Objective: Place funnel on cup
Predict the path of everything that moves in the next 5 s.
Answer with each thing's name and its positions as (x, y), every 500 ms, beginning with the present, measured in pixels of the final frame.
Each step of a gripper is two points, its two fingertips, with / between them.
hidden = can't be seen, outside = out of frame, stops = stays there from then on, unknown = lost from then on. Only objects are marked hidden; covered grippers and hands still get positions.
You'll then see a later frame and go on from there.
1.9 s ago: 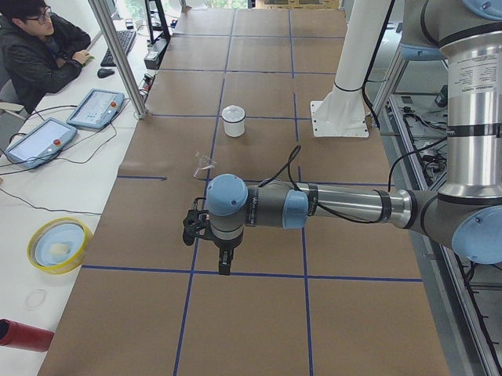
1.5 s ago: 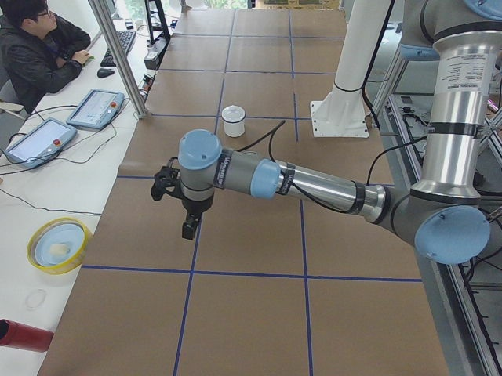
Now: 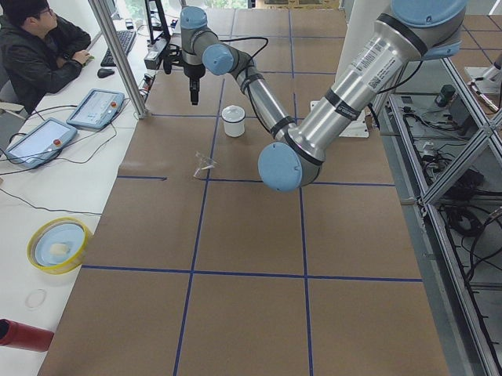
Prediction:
white round lid: (233, 113) (233, 113) (233, 113) (233, 113) (233, 113) (233, 113) (233, 113) (233, 113) (236, 108) (241, 102) (247, 105)
robot's left gripper: (195, 105)/(196, 87) (213, 100)/(210, 87) (225, 108)/(222, 97) (229, 109)/(227, 98) (230, 111)/(227, 98) (234, 113)/(231, 101) (234, 114)/(232, 102) (234, 114)/(232, 104) (234, 112)/(233, 107) (238, 104)/(236, 99) (251, 100)/(249, 95)

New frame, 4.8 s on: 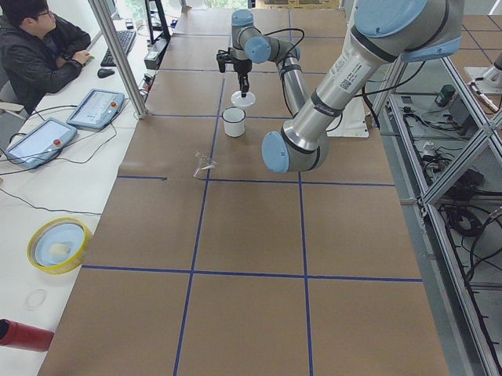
white round lid: (243, 99) (253, 113) (263, 128) (267, 134) stops
robot's left gripper: (244, 98)/(243, 93) (261, 110)/(259, 105) (267, 129)/(266, 125) (269, 132)/(268, 128) (270, 133)/(268, 128) (262, 129)/(258, 116) (236, 125)/(228, 111) (223, 132)/(207, 120) (216, 144)/(198, 135) (210, 151)/(193, 144) (205, 153)/(190, 146)

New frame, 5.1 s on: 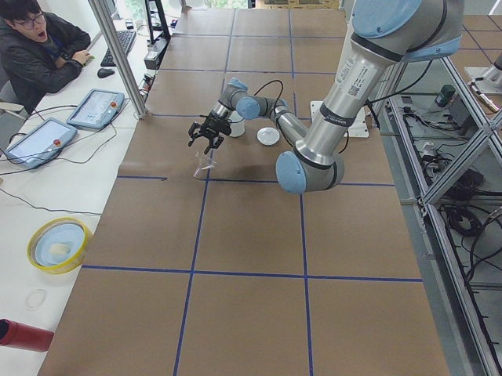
clear funnel: (204, 164) (203, 152) (202, 141) (204, 128) (212, 113) (220, 97) (227, 89) (231, 89) (236, 89) (233, 92) (228, 96)
robot's left gripper: (204, 154)/(190, 147) (200, 155)/(191, 150) (194, 146)/(193, 145) (197, 111)/(196, 111) (205, 90)/(204, 90) (211, 80)/(210, 80) (220, 78)/(220, 77) (224, 77)/(224, 76) (230, 78)/(229, 78) (230, 80)/(229, 79) (225, 87)/(225, 86)

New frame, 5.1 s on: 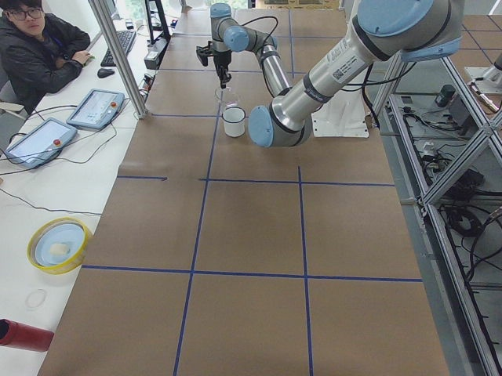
clear funnel: (227, 96) (228, 99) (232, 102) (238, 105) (242, 108) (239, 110) (235, 111) (233, 112) hidden hidden (233, 112)
robot's left gripper: (224, 88)/(224, 88) (224, 92)/(223, 92) (227, 89)/(227, 88) (236, 93)/(236, 93) (240, 99)/(240, 98) (241, 101)/(236, 93) (240, 105)/(237, 92) (219, 126)/(223, 111) (198, 191)/(209, 172) (219, 261)/(225, 234) (226, 272)/(231, 244)

